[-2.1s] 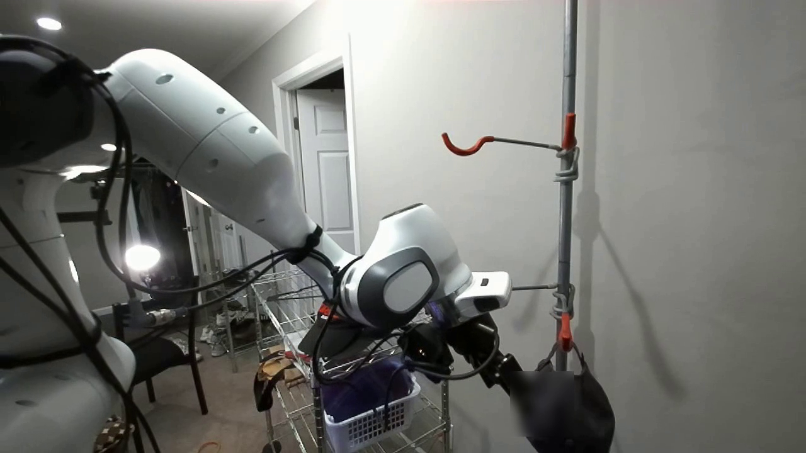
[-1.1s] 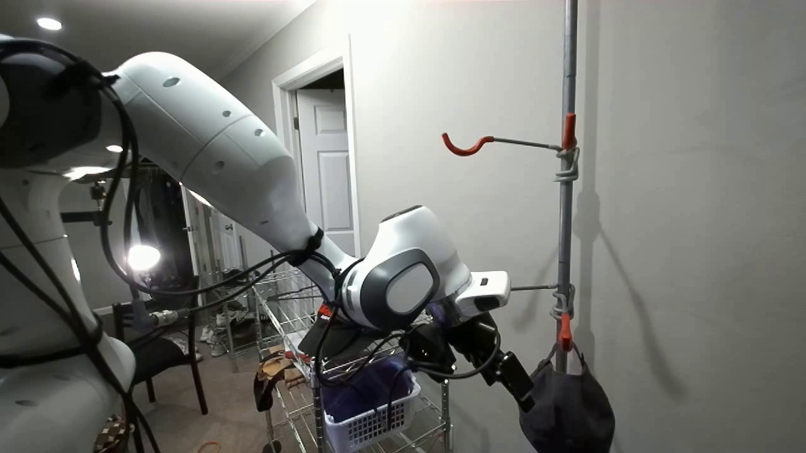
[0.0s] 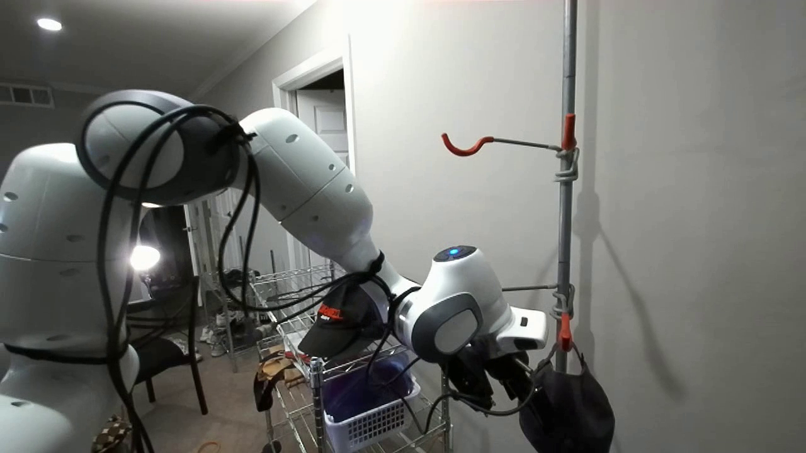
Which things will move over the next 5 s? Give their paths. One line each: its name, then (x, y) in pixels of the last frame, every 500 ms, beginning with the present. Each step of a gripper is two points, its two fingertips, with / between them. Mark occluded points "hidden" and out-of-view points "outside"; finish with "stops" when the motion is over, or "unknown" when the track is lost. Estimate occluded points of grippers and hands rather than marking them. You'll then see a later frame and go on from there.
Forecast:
navy baseball cap with red B logo: (568, 413) (572, 414) (574, 412) (579, 410) (579, 409) (578, 407) (590, 401) (597, 379) (602, 354) (628, 350) (561, 340)
gripper: (546, 430)/(516, 399) (569, 412)/(534, 385) (576, 407)/(539, 381) (585, 403)/(546, 382) (572, 400)/(552, 390) (569, 397)/(567, 396) (581, 381)/(580, 380) (604, 337)/(602, 337) (598, 314)/(596, 314) (625, 282)/(623, 282) (541, 297)/(540, 297)

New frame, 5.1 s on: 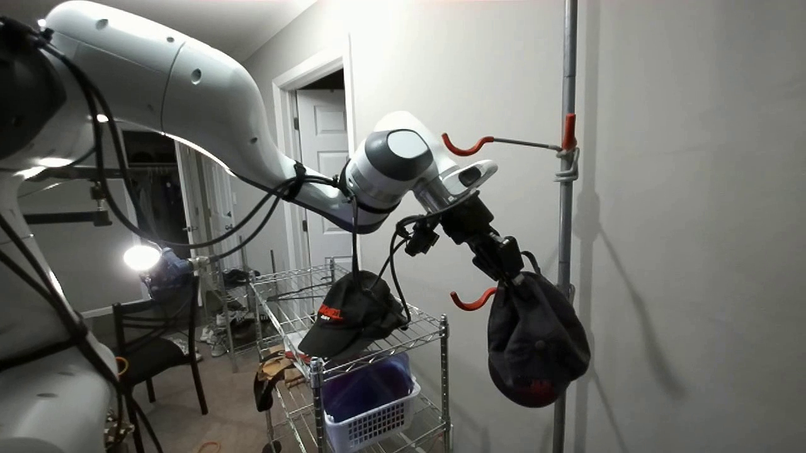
navy baseball cap with red B logo: (536, 337) (497, 331) (447, 304) (410, 289) (378, 283) (359, 286) (347, 294) (349, 296) (348, 294) (347, 296) (350, 303)
gripper: (529, 297)/(528, 297) (482, 283)/(481, 283) (434, 255)/(433, 256) (397, 244)/(397, 245) (370, 242)/(369, 242) (345, 241)/(345, 241) (336, 252)/(336, 252) (351, 252)/(351, 252) (340, 253)/(339, 254) (341, 253)/(341, 253) (353, 252)/(351, 253)

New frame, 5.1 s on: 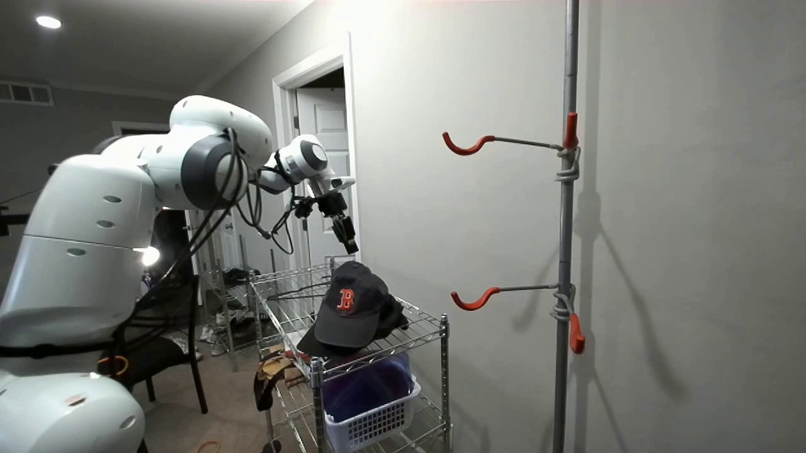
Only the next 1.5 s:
gripper: (356, 252)/(353, 253) (362, 246)/(355, 248) (357, 223)/(347, 229) (358, 207)/(347, 217)

